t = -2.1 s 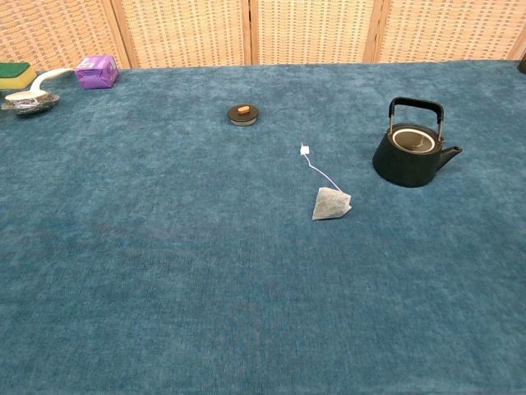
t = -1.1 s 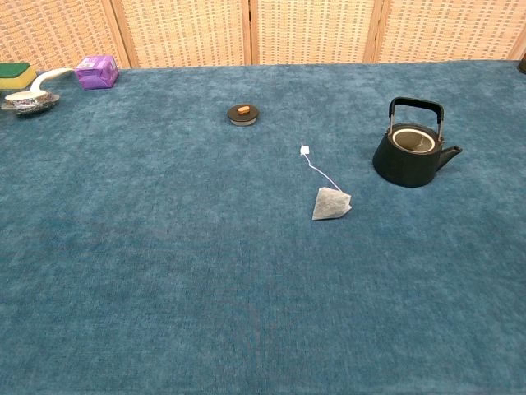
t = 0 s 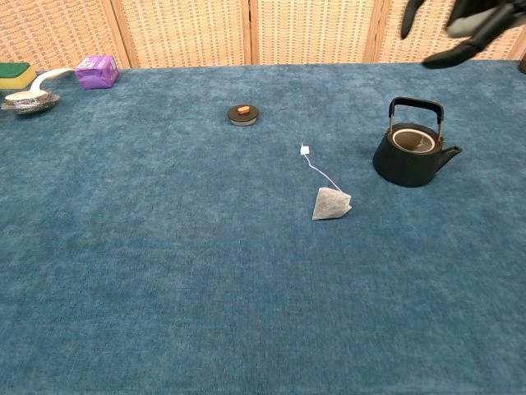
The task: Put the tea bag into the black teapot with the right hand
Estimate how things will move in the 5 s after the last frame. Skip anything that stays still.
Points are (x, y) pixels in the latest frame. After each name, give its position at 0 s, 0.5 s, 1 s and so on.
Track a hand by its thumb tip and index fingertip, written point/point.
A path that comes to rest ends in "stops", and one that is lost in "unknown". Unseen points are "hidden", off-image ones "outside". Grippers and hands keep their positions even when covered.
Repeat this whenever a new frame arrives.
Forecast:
right robot hand: (424, 63)/(404, 37) (344, 89)/(330, 74) (321, 113)/(308, 101) (310, 132)/(299, 121) (307, 137)/(298, 127) (301, 138)/(293, 129) (298, 145)/(290, 135) (294, 150)/(288, 141) (296, 151)/(289, 142) (302, 153)/(297, 145) (308, 155)/(304, 148)

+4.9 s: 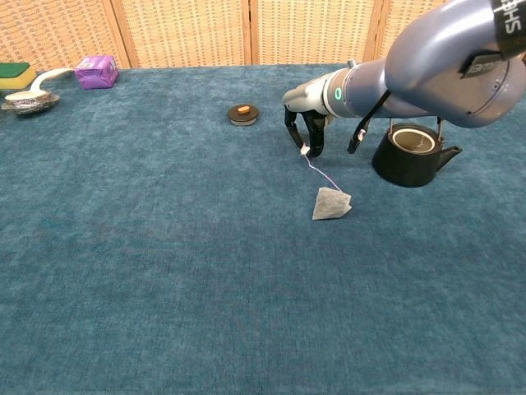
white tea bag: (331, 203) (331, 203) (331, 203) (331, 203) (331, 203) (331, 203) (331, 203) (338, 184) (356, 135) (373, 132) (385, 124)
right robot hand: (307, 156)/(302, 148) (311, 155)/(307, 147) (311, 154)/(308, 147) (308, 153)/(306, 147) (306, 152)/(304, 147) (304, 148)/(302, 143) (305, 133)/(303, 128) (327, 97)/(326, 92) (375, 44)/(374, 39) (411, 11)/(410, 5) (434, 6)/(432, 1)

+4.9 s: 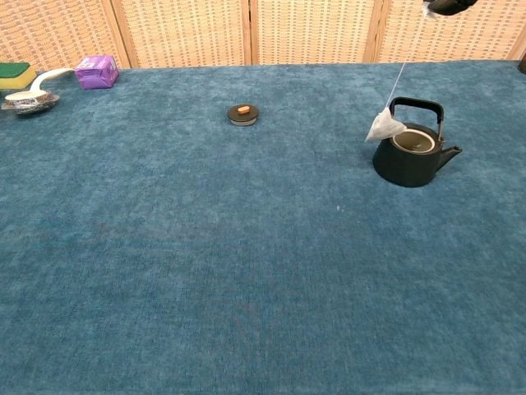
white tea bag: (385, 126) (388, 114) (409, 123) (416, 140) (416, 142) stops
right robot hand: (430, 7)/(428, 1) (450, 0)/(449, 0) (467, 5)/(466, 3) (465, 34)/(465, 28) (458, 72)/(455, 66) (474, 100)/(467, 93) (480, 117)/(447, 98) (474, 123)/(428, 111) (463, 131)/(417, 132) (457, 140)/(417, 143) (451, 139)/(414, 144)

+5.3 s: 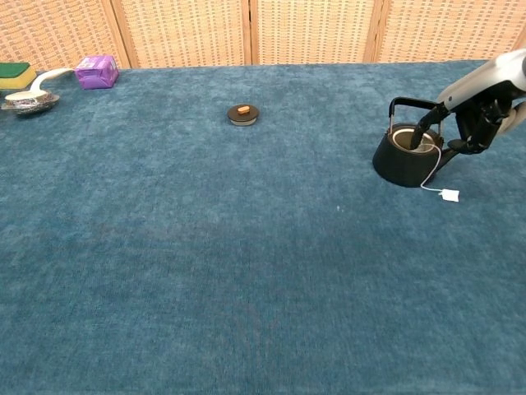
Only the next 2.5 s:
right robot hand: (449, 145)/(413, 149) (455, 113)/(415, 116) (491, 60)/(444, 49) outside outside outside

